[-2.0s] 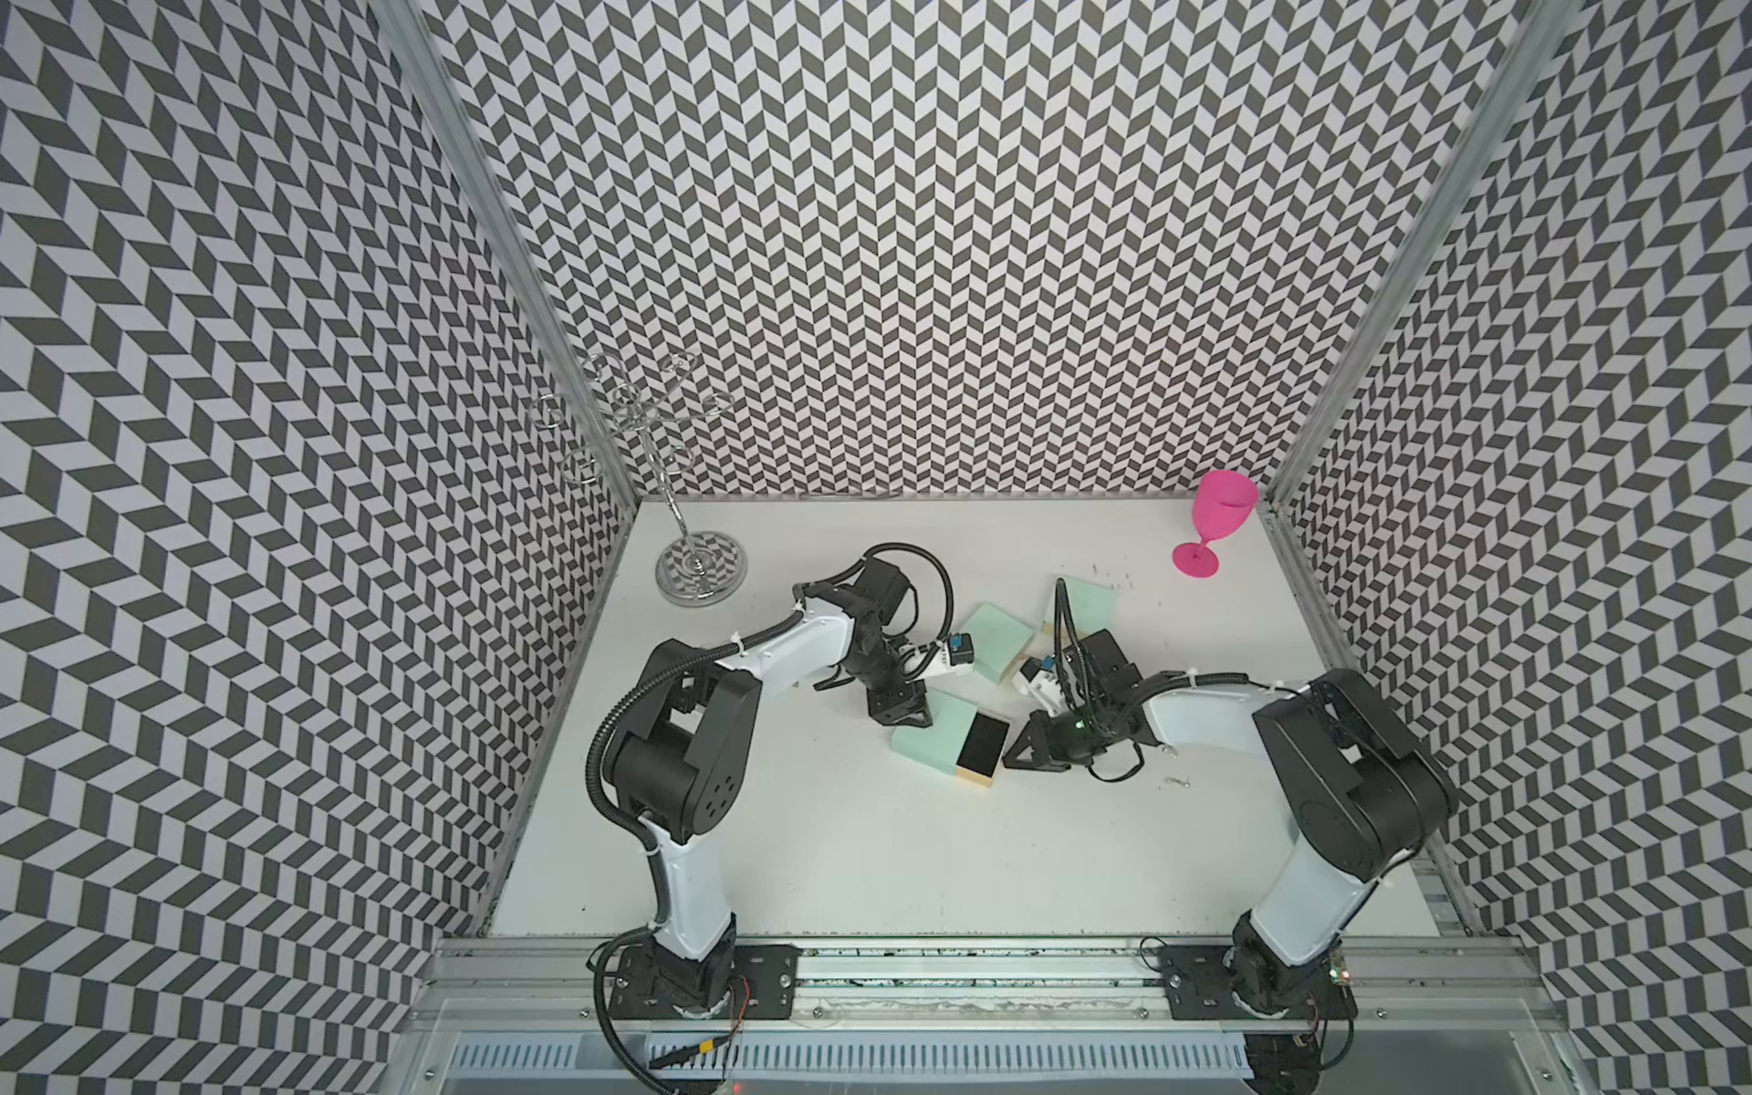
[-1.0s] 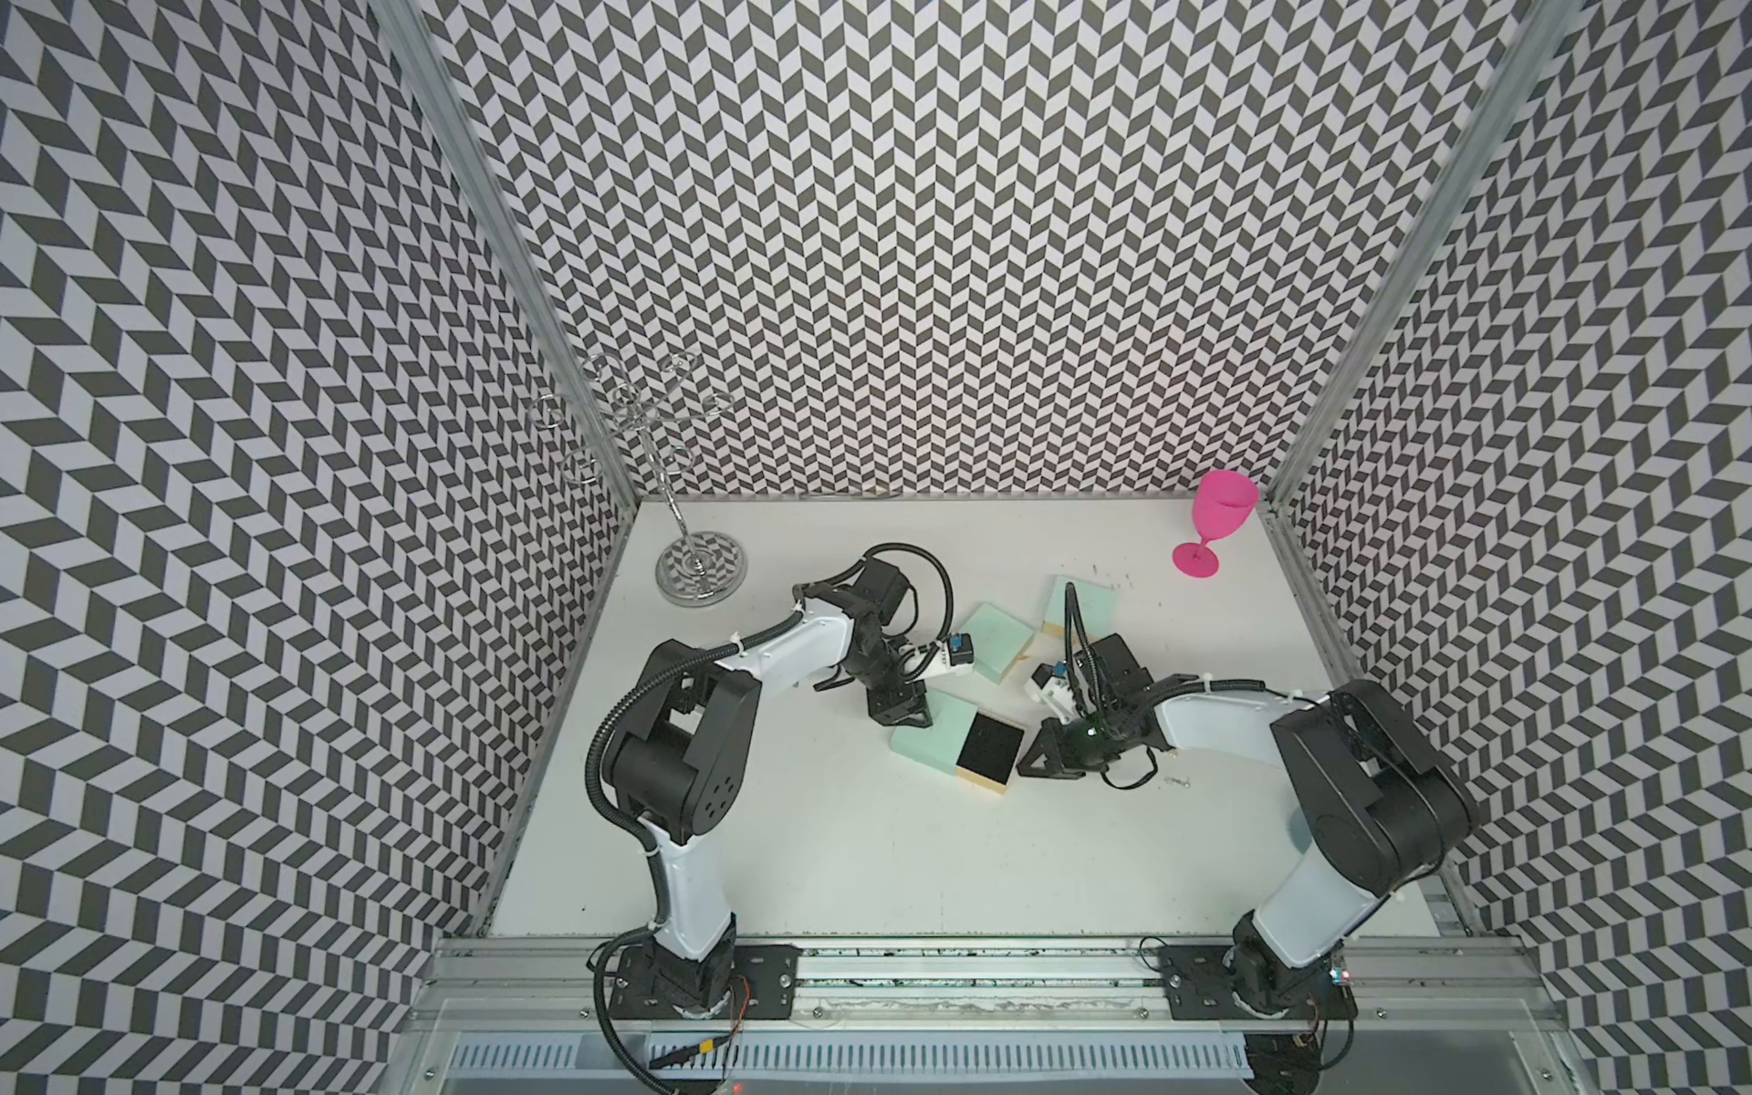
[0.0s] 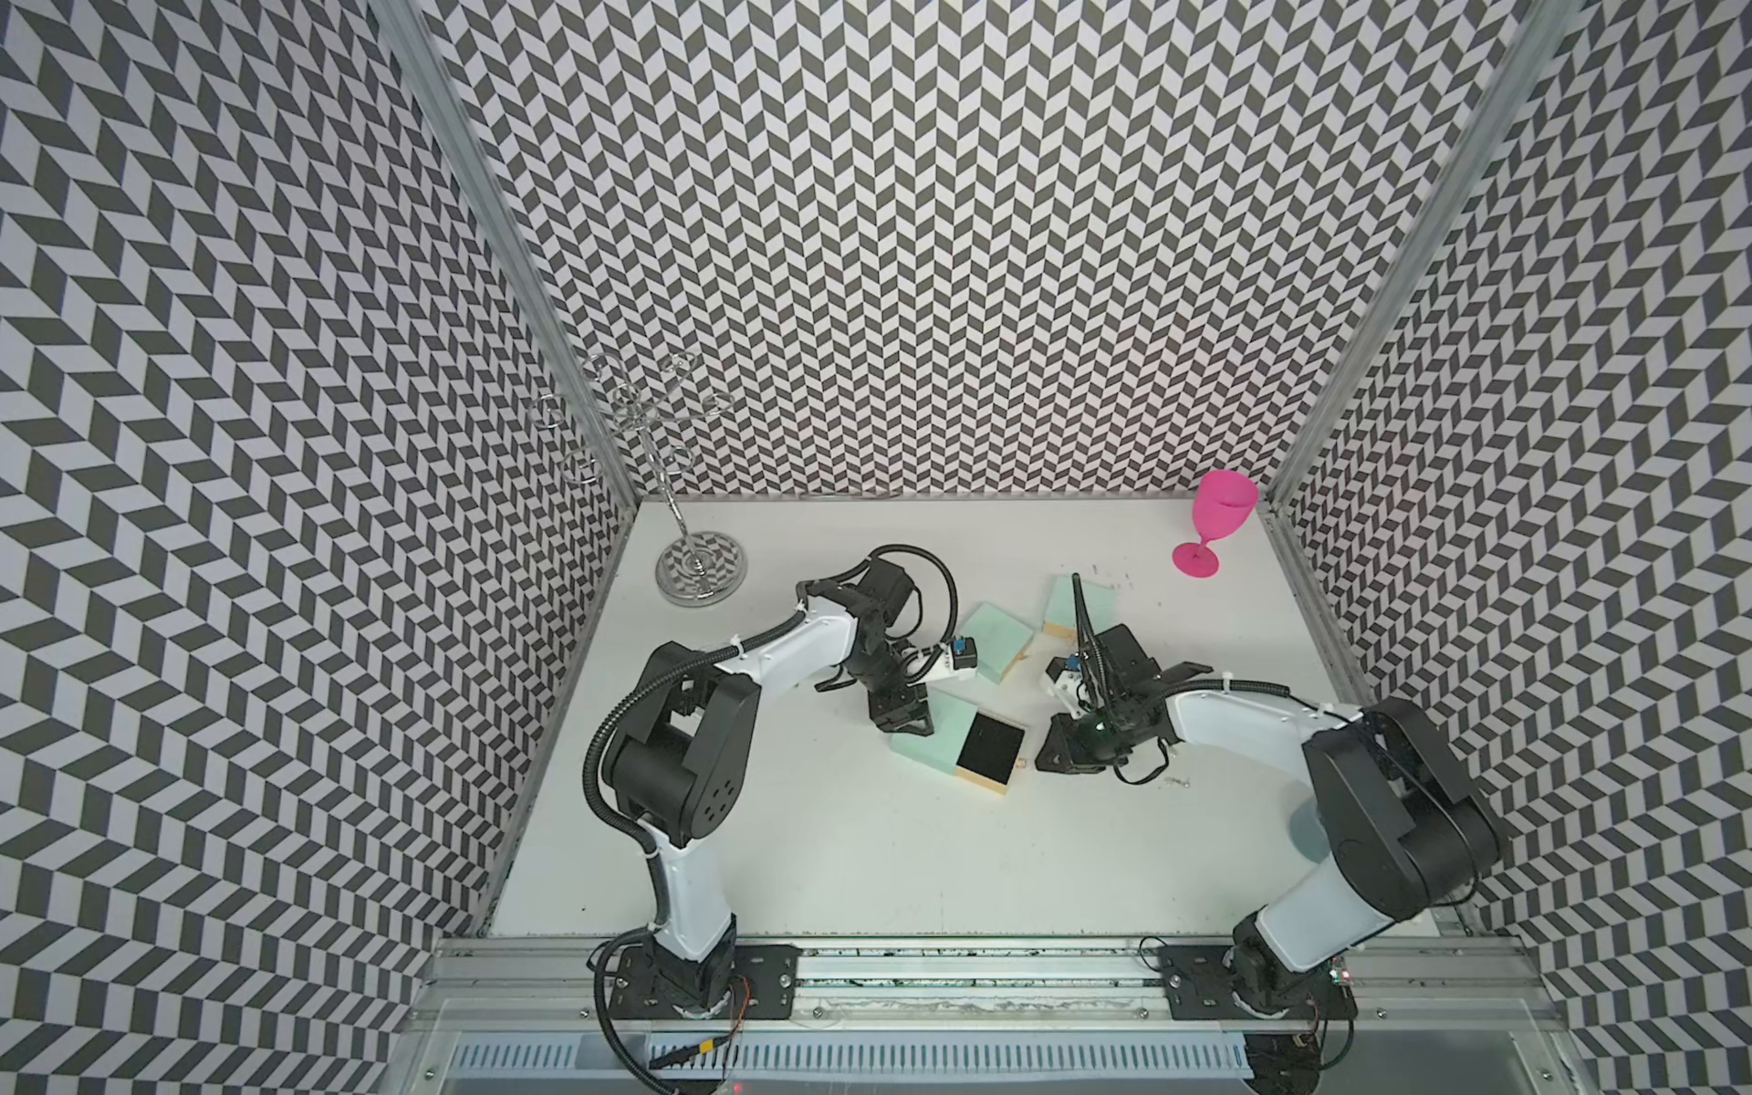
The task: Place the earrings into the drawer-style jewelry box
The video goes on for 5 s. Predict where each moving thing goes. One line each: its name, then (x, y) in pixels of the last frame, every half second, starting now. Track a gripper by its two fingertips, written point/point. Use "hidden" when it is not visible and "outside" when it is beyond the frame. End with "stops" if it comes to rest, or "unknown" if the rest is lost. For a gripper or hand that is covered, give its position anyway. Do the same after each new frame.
small silver earring: (1161, 756) (1161, 756) (1161, 756) (1161, 756) (1161, 756) (1158, 755) (1150, 753) (1150, 750) (1114, 725) (1042, 729) (997, 731)
left gripper: (925, 736)/(933, 725) (947, 676)/(958, 665) (955, 678)/(966, 667) (955, 684)/(966, 673) (955, 684)/(966, 673) (955, 685)/(966, 674) (955, 687)/(966, 676) (955, 687)/(966, 676) (950, 695)/(961, 684) (924, 685)/(935, 672) (908, 681)/(920, 667)
right gripper: (1038, 769)/(1040, 758) (1103, 731)/(1117, 736) (1147, 733)/(1161, 741) (1157, 744)/(1170, 751) (1153, 751)/(1165, 756) (1153, 752)/(1158, 755) (1147, 750)/(1152, 753) (1147, 747)/(1152, 750) (1111, 723)/(1117, 725) (1040, 726)/(1045, 729) (994, 729)/(1000, 731)

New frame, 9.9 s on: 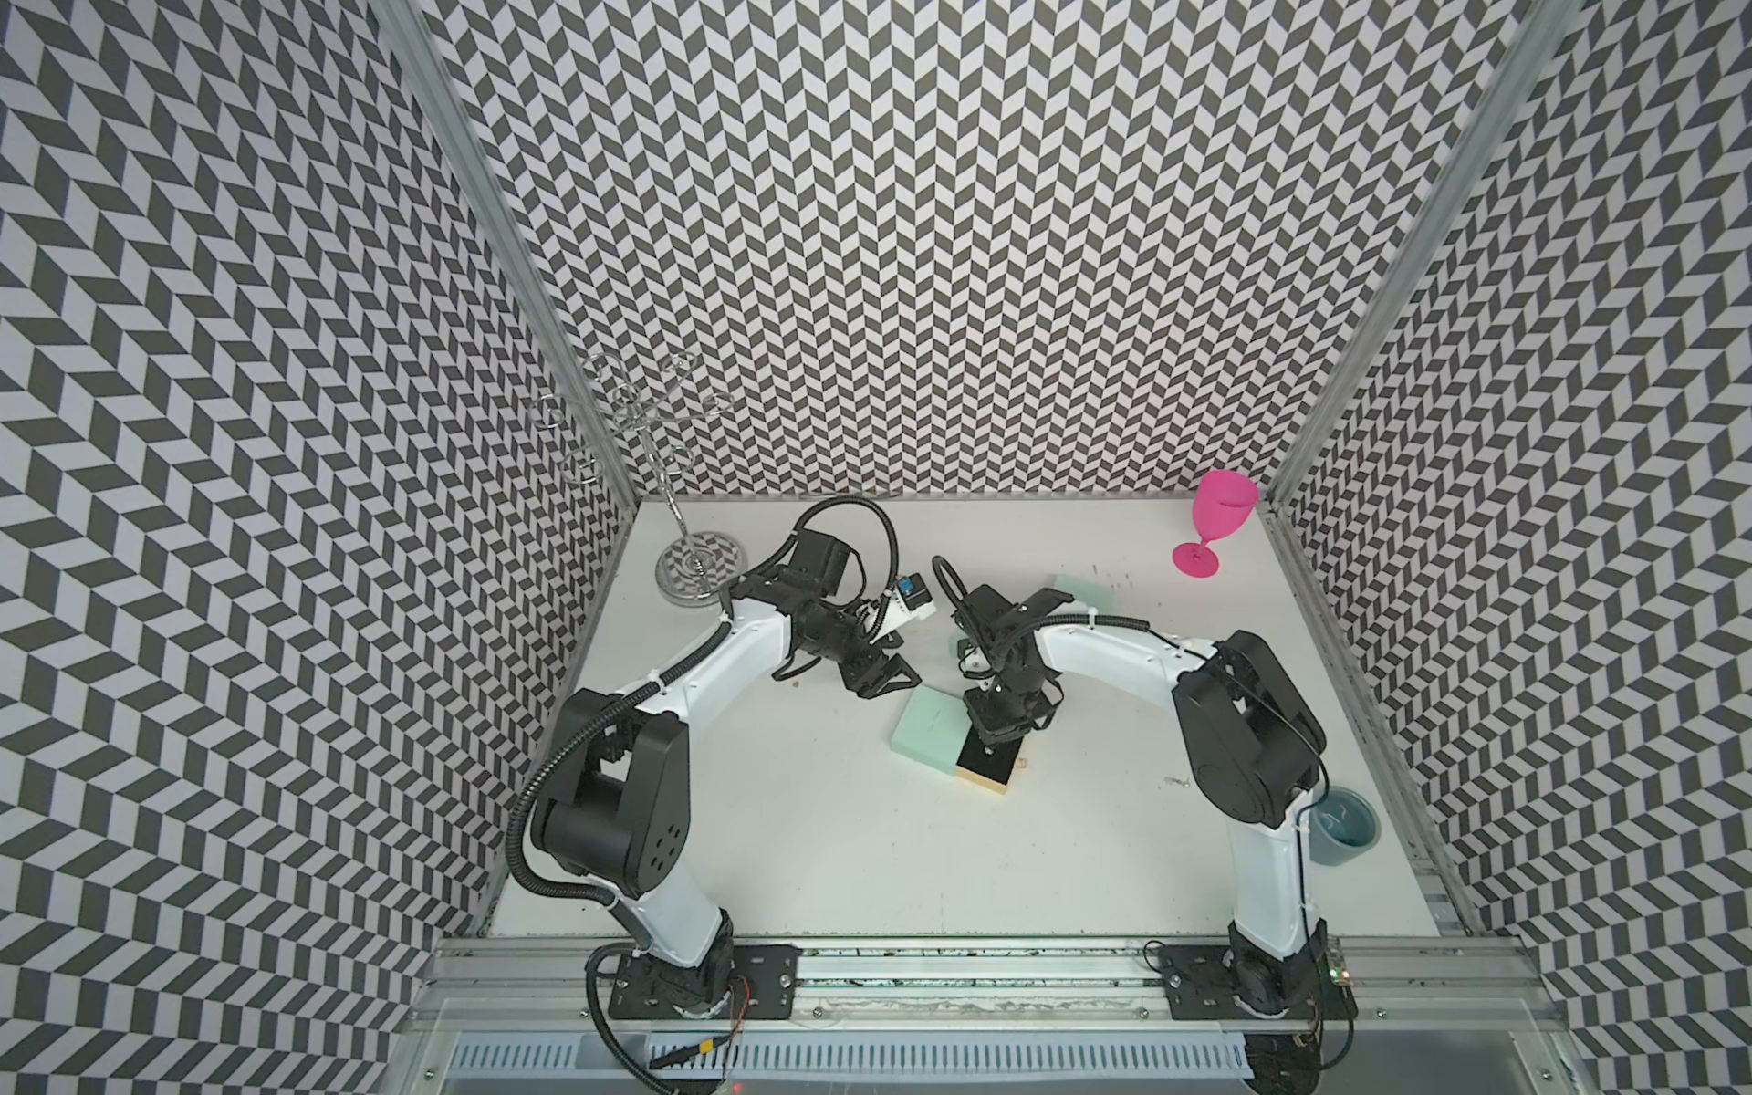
right gripper: (985, 742)/(996, 745) (985, 742)/(994, 742) (986, 729)/(994, 732) (987, 736)/(998, 739) (988, 739)/(998, 742) (995, 721)/(1006, 724) (1089, 727)/(1102, 732) (1134, 742)/(1148, 748) (1150, 761)/(1167, 769) (1155, 770)/(1173, 777) (1158, 775)/(1174, 781)

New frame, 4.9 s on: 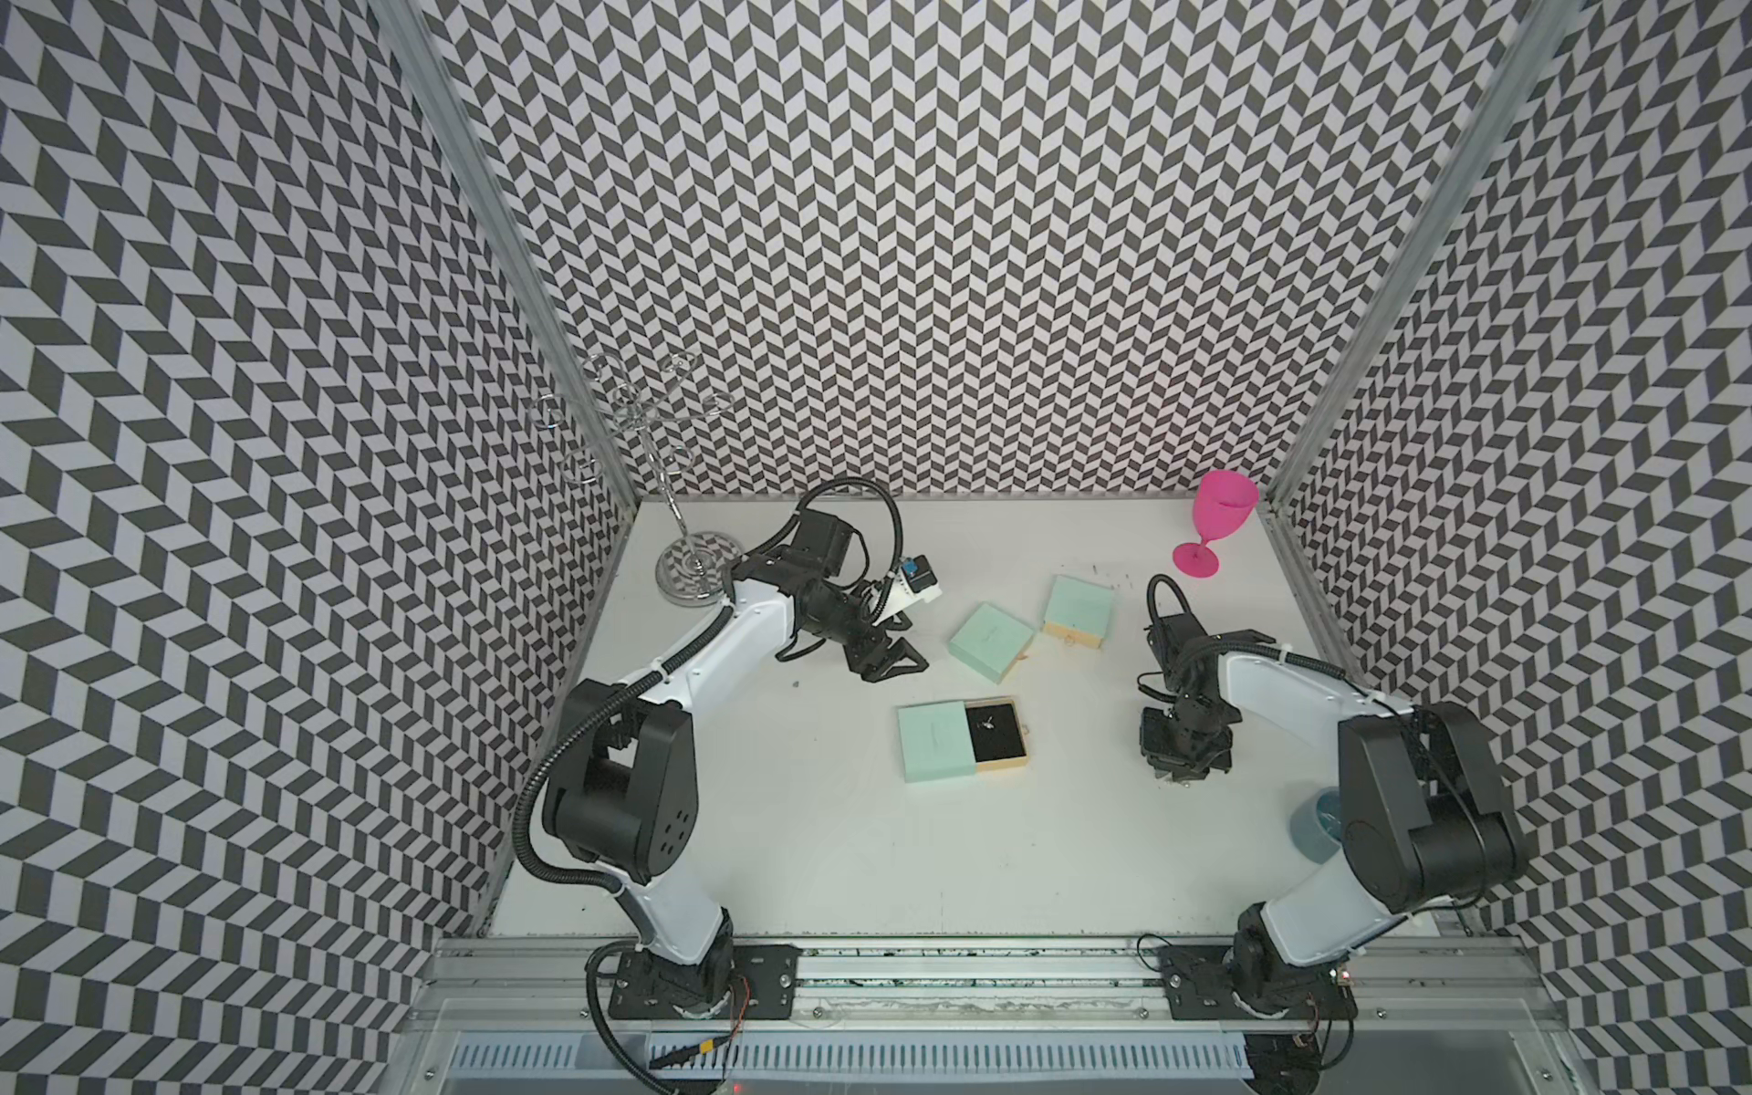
small silver earring: (1177, 780) (1174, 783) (1169, 783) (1155, 769) (1154, 769) (1153, 769) (1150, 764) (1146, 754) (1142, 745) (1065, 725) (1012, 725)
right gripper: (1158, 775)/(1174, 780) (1158, 780)/(1174, 786) (1161, 780)/(1172, 783) (1142, 750)/(1158, 756) (1143, 758)/(1159, 762) (1144, 766)/(1160, 769) (1143, 763)/(1158, 766) (1141, 752)/(1152, 755) (1139, 742)/(1147, 745) (1062, 722)/(1068, 725) (1009, 722)/(1014, 725)

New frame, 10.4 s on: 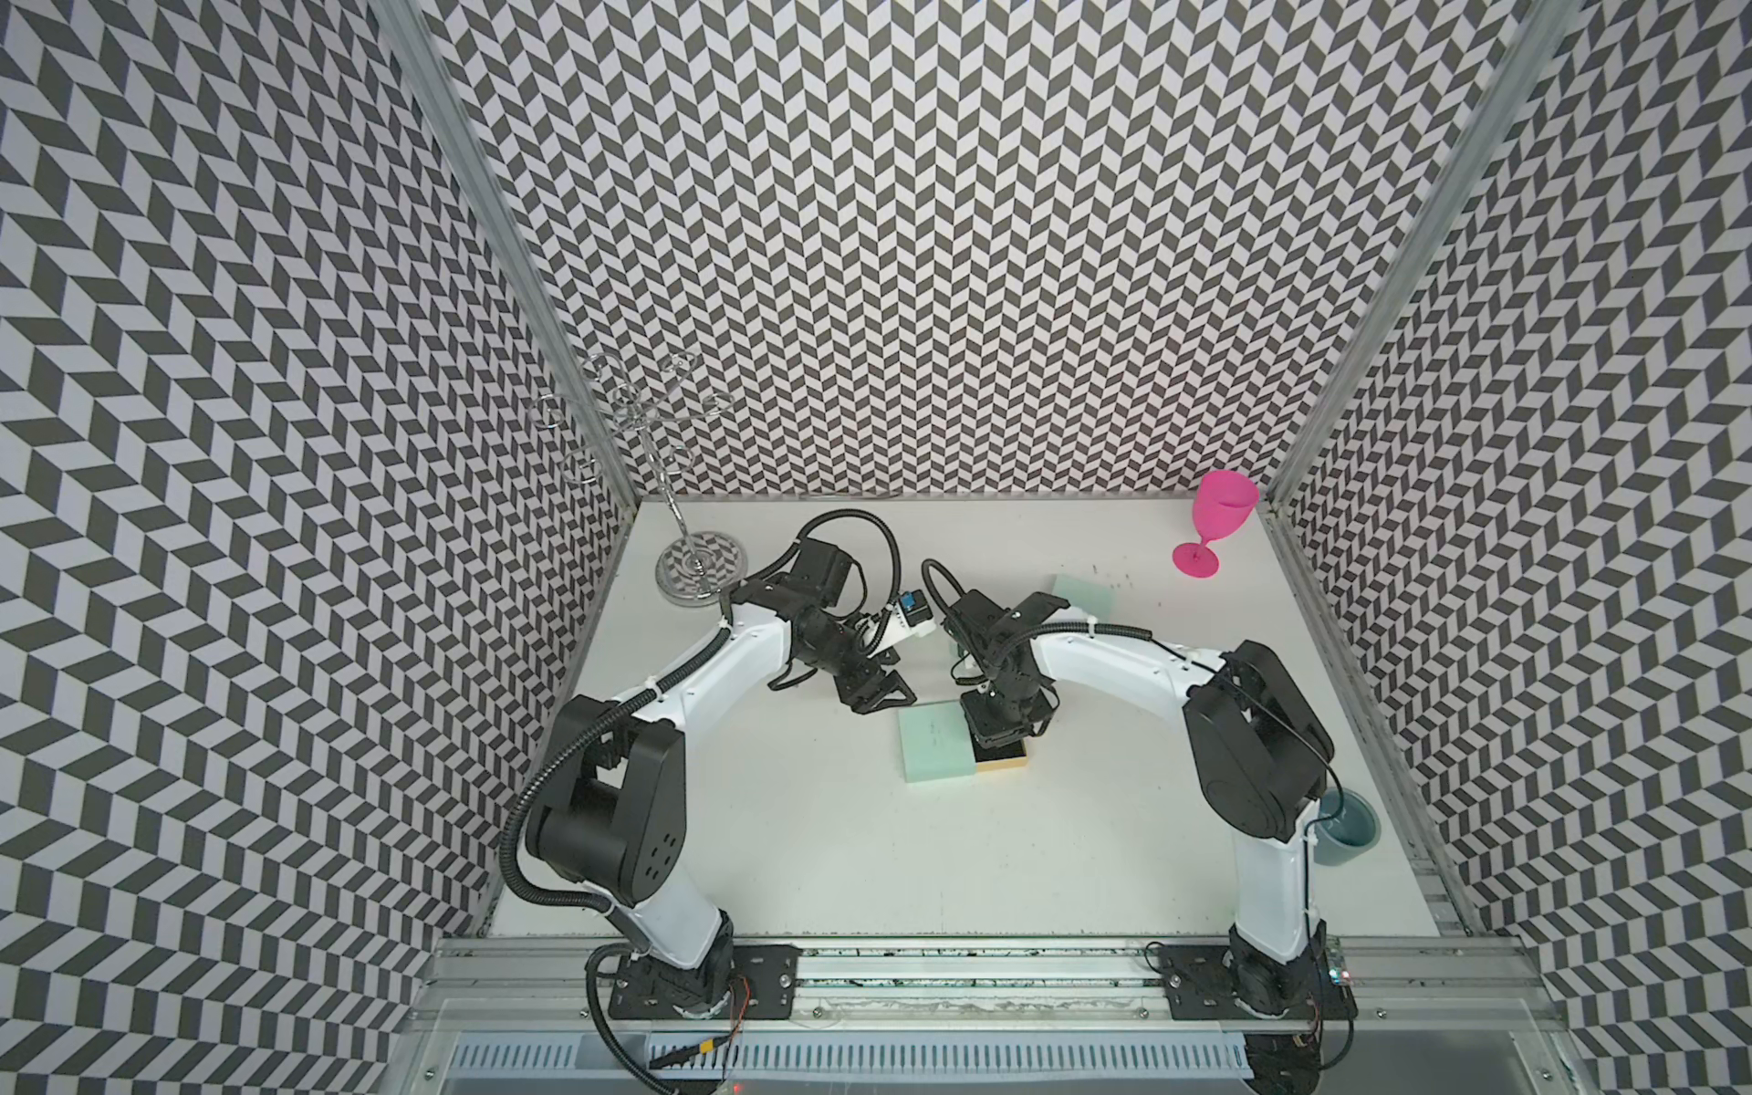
left gripper: (906, 706)/(917, 695) (906, 706)/(917, 695) (906, 706)/(917, 695) (906, 706)/(917, 695) (904, 708)/(915, 697) (890, 728)/(901, 717) (880, 744)/(891, 733) (881, 742)/(892, 731) (881, 742)/(892, 731) (879, 736)/(890, 725) (876, 726)/(887, 715)
right gripper: (983, 742)/(994, 745) (980, 743)/(991, 746) (976, 745)/(987, 747) (976, 739)/(988, 742) (985, 727)/(998, 730) (991, 721)/(1005, 724) (990, 724)/(1004, 726) (984, 737)/(997, 740) (985, 739)/(999, 742) (1007, 723)/(1021, 727) (1043, 697)/(1057, 702)

